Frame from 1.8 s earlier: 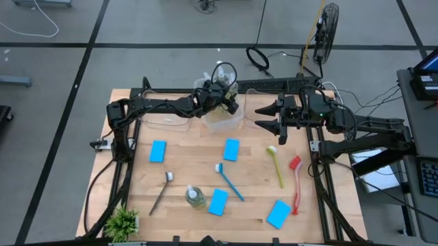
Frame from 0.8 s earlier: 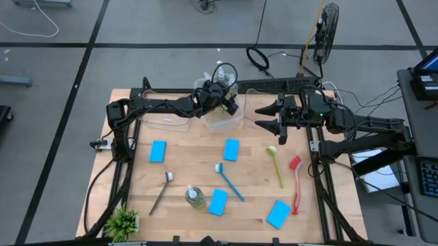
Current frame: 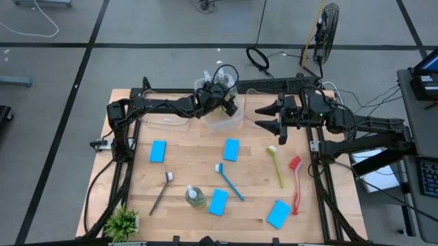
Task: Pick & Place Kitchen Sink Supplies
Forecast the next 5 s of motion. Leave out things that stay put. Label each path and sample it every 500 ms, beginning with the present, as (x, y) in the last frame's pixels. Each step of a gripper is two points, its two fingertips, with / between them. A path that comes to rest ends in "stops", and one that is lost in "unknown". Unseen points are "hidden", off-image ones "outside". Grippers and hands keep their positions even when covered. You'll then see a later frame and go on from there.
robot's left gripper: (226, 88)/(234, 95) (227, 89)/(235, 97) (225, 86)/(236, 96) (227, 82)/(239, 94) (222, 73)/(235, 85) (222, 78)/(234, 95) (211, 108)/(222, 127) (209, 135)/(217, 155) (202, 151)/(209, 172) (197, 175)/(198, 196) (184, 181)/(186, 201)
robot's right gripper: (255, 121)/(255, 112) (255, 121)/(255, 112) (255, 121)/(255, 112) (255, 122)/(255, 112) (255, 123)/(255, 114) (255, 123)/(255, 114) (255, 127)/(256, 117) (261, 126)/(262, 115) stops

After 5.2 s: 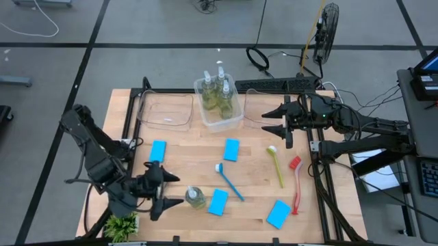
clear soap pump bottle: (196, 197) (196, 197) (196, 197) (196, 197) (195, 197) (194, 197) (194, 196) (194, 194) (193, 191) (195, 182) (202, 161)
robot's left gripper: (181, 180)/(184, 201) (184, 185)/(187, 206) (190, 182)/(194, 202) (195, 178)/(200, 198) (195, 176)/(201, 196) (195, 176)/(201, 195) (195, 177)/(201, 195) (196, 179)/(200, 191) (198, 181)/(200, 188) (201, 175)/(204, 181) (207, 147)/(210, 153)
robot's right gripper: (262, 127)/(262, 117) (262, 127)/(262, 117) (262, 127)/(262, 117) (262, 127)/(262, 117) (262, 127)/(262, 117) (262, 127)/(262, 117) (262, 127)/(262, 117) (262, 127)/(262, 117) (262, 127)/(262, 117) (262, 128)/(262, 118) (257, 135)/(256, 124)

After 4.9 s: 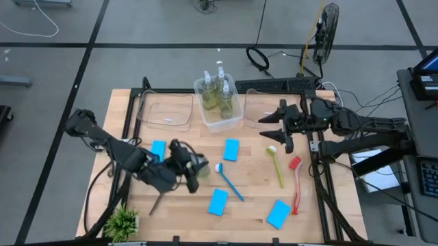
clear soap pump bottle: (200, 166) (209, 140) (213, 133) (217, 129) (217, 129) (217, 129) (217, 122) (219, 105) (215, 101) (210, 101) (209, 102)
robot's left gripper: (206, 154)/(209, 160) (214, 125)/(217, 130) (217, 114)/(220, 120) (221, 110)/(223, 115) (221, 109)/(224, 115) (221, 109)/(225, 118) (190, 96)/(200, 108) (184, 105)/(193, 119) (181, 111)/(189, 126) (180, 116)/(187, 128) (180, 120)/(188, 131)
robot's right gripper: (259, 133)/(259, 122) (239, 147)/(237, 134) (227, 143)/(228, 125) (214, 140)/(215, 121) (208, 138)/(209, 121) (208, 132)/(209, 123) (209, 124)/(211, 115) (210, 99)/(214, 90) (203, 96)/(208, 88) stops

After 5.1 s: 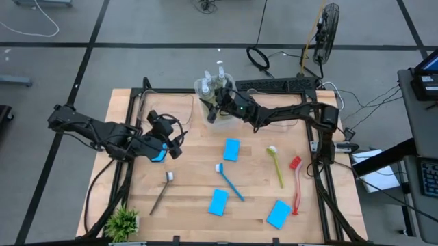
robot's left gripper: (180, 120)/(188, 131) (181, 119)/(189, 130) (181, 118)/(189, 129) (182, 117)/(190, 129) (182, 118)/(190, 129) (182, 118)/(190, 129) (184, 121)/(191, 133) (185, 125)/(191, 136) (186, 128)/(192, 140) stops
robot's right gripper: (200, 97)/(205, 90) (200, 99)/(205, 90) (200, 100)/(206, 89) (200, 100)/(206, 88) (200, 100)/(206, 88) (199, 95)/(206, 82) (211, 95)/(219, 79) (243, 123)/(247, 105) (267, 144)/(269, 129) (282, 157)/(290, 148) (297, 178)/(309, 172)

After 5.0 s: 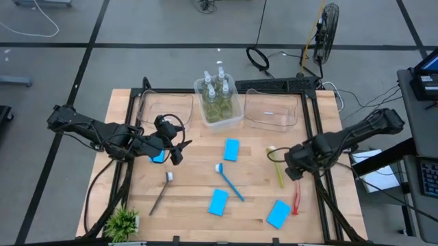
red dish brush: (297, 184) (297, 184) (297, 184) (296, 184) (294, 181) (274, 167) (259, 144) (253, 135) (240, 137) (236, 134) (233, 133)
robot's left gripper: (186, 128)/(192, 140) (186, 129)/(192, 140) (186, 128)/(192, 140) (188, 128)/(194, 139) (189, 127)/(196, 139) (191, 127)/(196, 138) (196, 132)/(200, 142) (203, 138)/(206, 146) (217, 140)/(219, 147) (219, 136)/(223, 144) (226, 134)/(229, 143)
robot's right gripper: (297, 178)/(309, 172) (293, 183)/(304, 179) (292, 183)/(301, 182) (295, 182)/(298, 182) (293, 179)/(295, 179) (274, 168)/(275, 168) (255, 141)/(255, 141) (250, 132)/(250, 130) (235, 137)/(235, 136) (231, 133)/(231, 132) (228, 133)/(228, 131)

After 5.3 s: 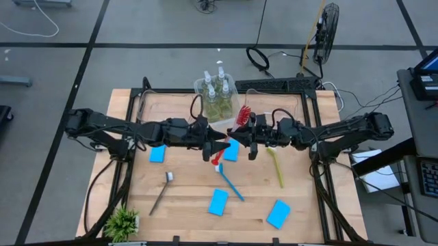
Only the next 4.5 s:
red dish brush: (231, 134) (231, 134) (231, 135) (230, 131) (213, 124) (188, 116) (170, 119) (160, 117) (155, 110) (152, 110)
robot's left gripper: (228, 137)/(230, 145) (229, 142)/(231, 147) (230, 146)/(230, 148) (230, 143)/(230, 144) (214, 133)/(216, 135) (184, 126)/(186, 127) (163, 128)/(165, 129) (156, 123)/(158, 125) (147, 109)/(149, 112) (140, 98)/(141, 101)
robot's right gripper: (227, 132)/(228, 131) (228, 132)/(228, 131) (228, 133)/(228, 131) (227, 140)/(227, 134) (238, 145)/(238, 136) (244, 142)/(244, 134) stops

